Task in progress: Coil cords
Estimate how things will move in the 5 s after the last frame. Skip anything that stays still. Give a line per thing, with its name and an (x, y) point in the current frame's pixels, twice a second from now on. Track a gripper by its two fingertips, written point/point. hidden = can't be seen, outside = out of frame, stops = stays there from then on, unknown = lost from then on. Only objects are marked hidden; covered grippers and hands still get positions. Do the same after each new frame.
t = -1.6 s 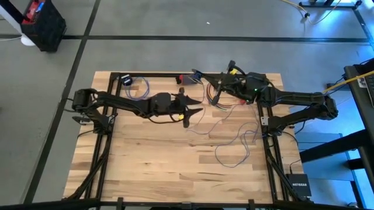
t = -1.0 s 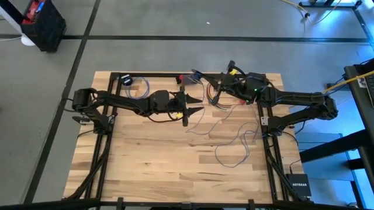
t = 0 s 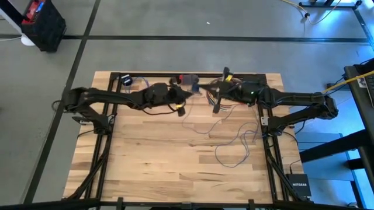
blue wire spool: (195, 88) (191, 90) (186, 91) (183, 88) (184, 79) (189, 86) (196, 101) (190, 93) (183, 89) (190, 74) (192, 73)
robot's left gripper: (193, 94)/(193, 94) (178, 95)/(178, 95) (190, 103)/(190, 103) (194, 101)/(195, 102) (195, 102)/(195, 102) (193, 102)/(193, 102) (175, 90)/(175, 90) (182, 101)/(182, 101) (195, 103)/(195, 103) stops
robot's right gripper: (200, 87)/(200, 87) (197, 93)/(197, 93) (188, 91)/(188, 91) (188, 83)/(188, 83) (189, 73)/(190, 73) (195, 78)/(195, 78) (200, 104)/(200, 104) (194, 88)/(194, 88) (185, 86)/(185, 86) (194, 73)/(194, 73) (198, 72)/(198, 72)

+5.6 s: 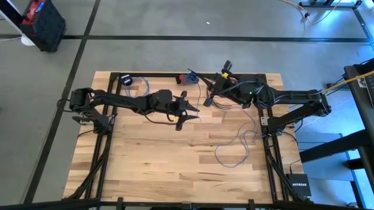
blue wire spool: (193, 77) (193, 77) (192, 78) (189, 85) (189, 93) (198, 103) (205, 102) (197, 100) (190, 97) (183, 89) (181, 81)
robot's left gripper: (200, 112)/(199, 117) (197, 111)/(196, 117) (199, 110)/(199, 114) (197, 104)/(197, 104) (185, 101)/(185, 101) (180, 100)/(180, 101) (181, 104)/(181, 104) (184, 104)/(184, 105) (192, 107)/(192, 107) stops
robot's right gripper: (198, 74)/(198, 74) (199, 74)/(199, 74) (198, 75)/(198, 75) (194, 82)/(194, 82) (194, 90)/(194, 90) (201, 100)/(201, 100) (207, 99)/(207, 99) (198, 100)/(198, 100) (192, 94)/(192, 94) (187, 84)/(187, 83) (186, 77)/(186, 77)

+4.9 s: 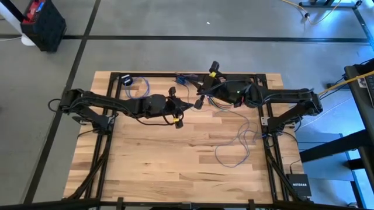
blue wire spool: (181, 80) (182, 82) (183, 83) (182, 84) (180, 88) (185, 92) (195, 103) (198, 104) (189, 96) (182, 89) (181, 81)
robot's left gripper: (193, 105)/(193, 105) (187, 110)/(187, 113) (185, 111)/(185, 116) (190, 108)/(190, 113) (192, 109)/(192, 109) (190, 101)/(190, 101) (181, 102)/(181, 102) (181, 101)/(181, 101) (186, 102)/(186, 102) (190, 101)/(190, 101) (190, 100)/(190, 100)
robot's right gripper: (186, 77)/(186, 77) (188, 78)/(188, 78) (188, 79)/(188, 79) (188, 80)/(188, 79) (187, 82)/(187, 82) (189, 88)/(189, 88) (199, 100)/(199, 100) (202, 102)/(202, 102) (193, 91)/(193, 91) (184, 85)/(184, 85) (187, 76)/(187, 75)

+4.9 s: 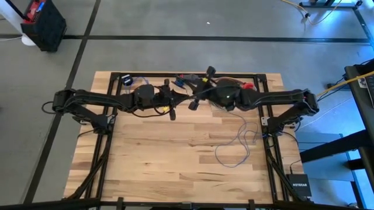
blue wire spool: (179, 83) (183, 83) (183, 90) (192, 106) (196, 102) (188, 95) (176, 92) (176, 87) (180, 89) (190, 98) hidden
thin blue-grey cord: (230, 130) (229, 131) (228, 133) (228, 134) (226, 135) (226, 135) (227, 134) (226, 134) (224, 135) stops
robot's left gripper: (190, 100)/(190, 100) (190, 101)/(190, 101) (187, 96)/(187, 96) (175, 99)/(175, 99) (179, 104)/(179, 105) (186, 106)/(186, 107) (188, 104)/(188, 104) (187, 102)/(187, 102) (186, 102)/(186, 103) (173, 93)/(173, 93) (176, 100)/(176, 100)
robot's right gripper: (185, 78)/(185, 78) (193, 68)/(193, 68) (190, 88)/(190, 88) (197, 107)/(197, 107) (200, 95)/(200, 95) (187, 91)/(187, 91) (178, 87)/(178, 87) (182, 83)/(182, 83) (184, 80)/(185, 80) (196, 99)/(196, 98) (197, 98)/(197, 98)

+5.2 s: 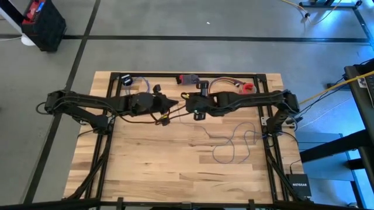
blue wire spool: hidden (173, 92) (171, 88) (173, 79) (177, 85) (189, 99) (194, 99) (187, 95) (179, 91) (177, 84) (178, 80)
robot's left gripper: (178, 101)/(178, 101) (181, 102)/(181, 103) (181, 101)/(181, 101) (181, 103)/(181, 103) (176, 100)/(176, 100) (168, 95)/(168, 95) (173, 98)/(173, 98) (187, 103)/(187, 103) (188, 102)/(188, 102) (188, 101)/(188, 101) (187, 105)/(187, 105)
robot's right gripper: (193, 95)/(193, 95) (177, 90)/(177, 90) (174, 83)/(174, 83) (180, 71)/(180, 71) (182, 79)/(182, 79) (191, 98)/(191, 98) (199, 96)/(199, 96) (189, 92)/(189, 92) (183, 87)/(183, 86) (182, 80)/(182, 80) (184, 65)/(184, 65)

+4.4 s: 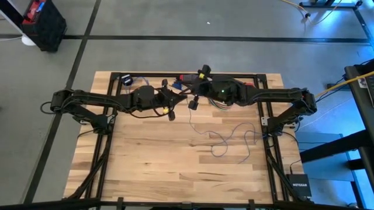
blue wire spool: (177, 85) (177, 81) (178, 77) (178, 74) (179, 75) (181, 82) (186, 97) (191, 103) (190, 99) (184, 98) (180, 95)
robot's left gripper: (188, 100)/(188, 100) (188, 103)/(188, 103) (187, 103)/(187, 103) (195, 106)/(196, 110) (200, 106)/(199, 111) (199, 107)/(199, 107) (180, 96)/(180, 97) (176, 101)/(176, 101) (182, 109)/(182, 109) (184, 108)/(184, 108) (188, 106)/(188, 106)
robot's right gripper: (182, 80)/(182, 80) (183, 67)/(183, 67) (184, 70)/(184, 70) (184, 71)/(184, 71) (184, 72)/(184, 72) (184, 72)/(184, 72) (185, 93)/(185, 92) (196, 104)/(196, 104) (190, 95)/(190, 94) (188, 93)/(188, 93) (183, 89)/(183, 89)

